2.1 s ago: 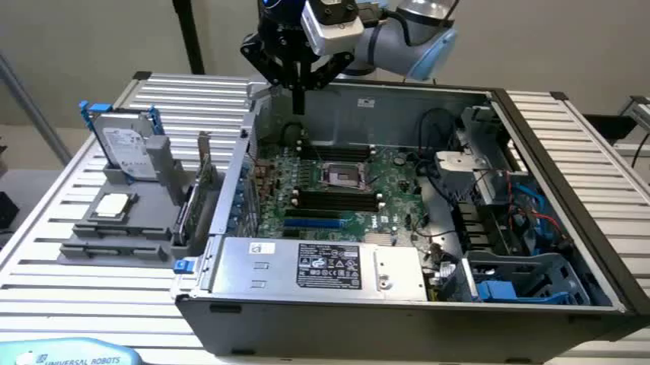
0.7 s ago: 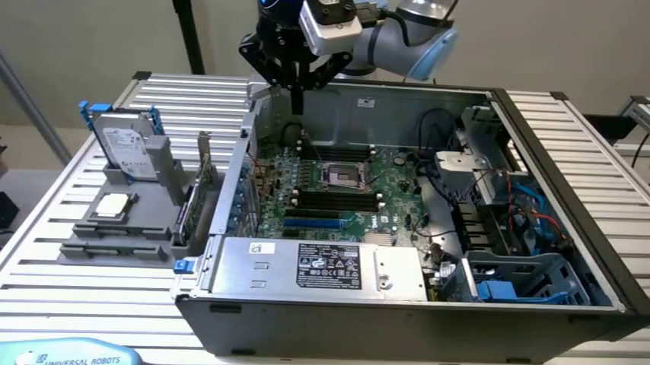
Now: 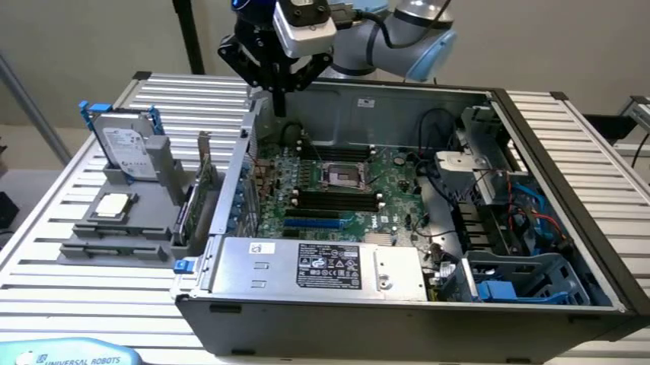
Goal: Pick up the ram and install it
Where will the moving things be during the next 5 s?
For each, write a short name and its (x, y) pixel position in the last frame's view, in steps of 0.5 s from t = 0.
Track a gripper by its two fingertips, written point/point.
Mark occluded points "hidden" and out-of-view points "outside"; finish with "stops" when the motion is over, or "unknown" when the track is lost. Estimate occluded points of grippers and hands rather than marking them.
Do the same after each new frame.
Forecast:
gripper: (280, 111)/(280, 111) (262, 113)/(262, 113) (244, 115)/(244, 115) (225, 117)/(225, 117) (206, 119)/(206, 119) (187, 120)/(186, 120) (167, 122)/(166, 122) (147, 124)/(146, 124) (127, 127)/(126, 127) (108, 132)/(107, 132) (93, 137)/(92, 137)

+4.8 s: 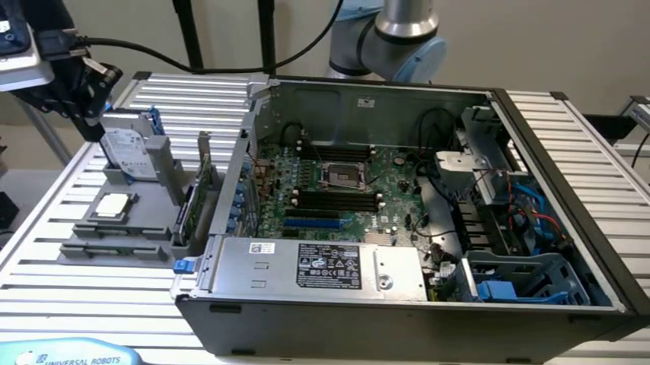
gripper: (98, 135)/(98, 135) (87, 141)/(87, 141) (85, 143)/(84, 143) stops

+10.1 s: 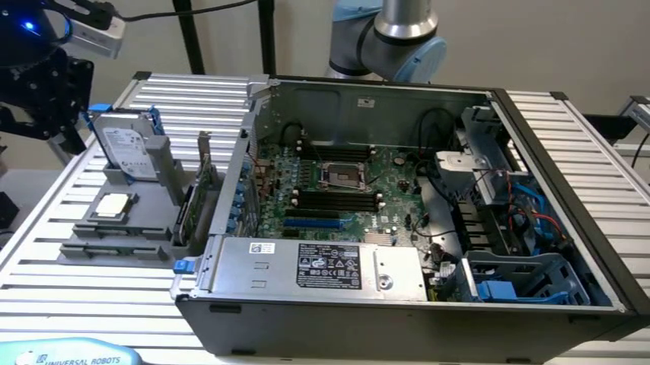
gripper: (76, 148)/(75, 148) (75, 149)/(75, 149) (75, 150)/(75, 151) (75, 154)/(74, 155) (72, 161)/(72, 162) (74, 166)/(69, 172) (78, 169)/(66, 185) (81, 175)/(69, 191) (85, 180)/(74, 196) (88, 185)/(77, 201) (91, 190)/(81, 206)

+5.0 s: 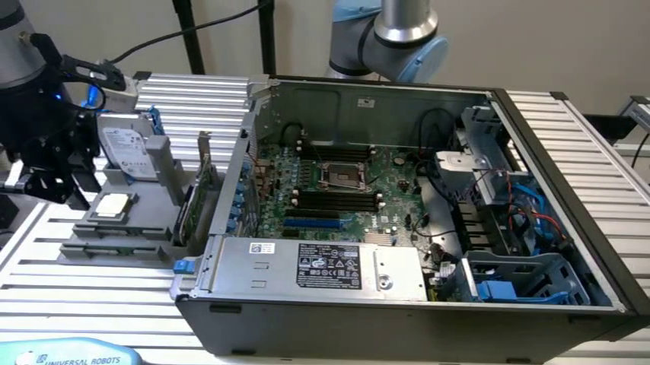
gripper: (91, 190)/(81, 206) (94, 195)/(84, 212) (97, 200)/(87, 216) (99, 205)/(89, 221) (102, 210)/(92, 226) (104, 215)/(95, 231) (106, 220)/(97, 236) (108, 225)/(99, 241) (110, 229)/(102, 245) (113, 233)/(104, 249) (115, 236)/(107, 253)

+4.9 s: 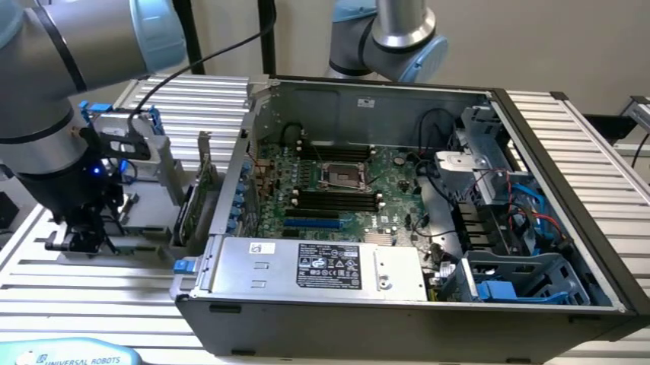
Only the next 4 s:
gripper: (115, 236)/(107, 252) (117, 239)/(109, 255) (118, 239)/(110, 255) (117, 239)/(109, 255) (117, 240)/(110, 256) (118, 241)/(111, 257) (118, 244)/(113, 255) stops

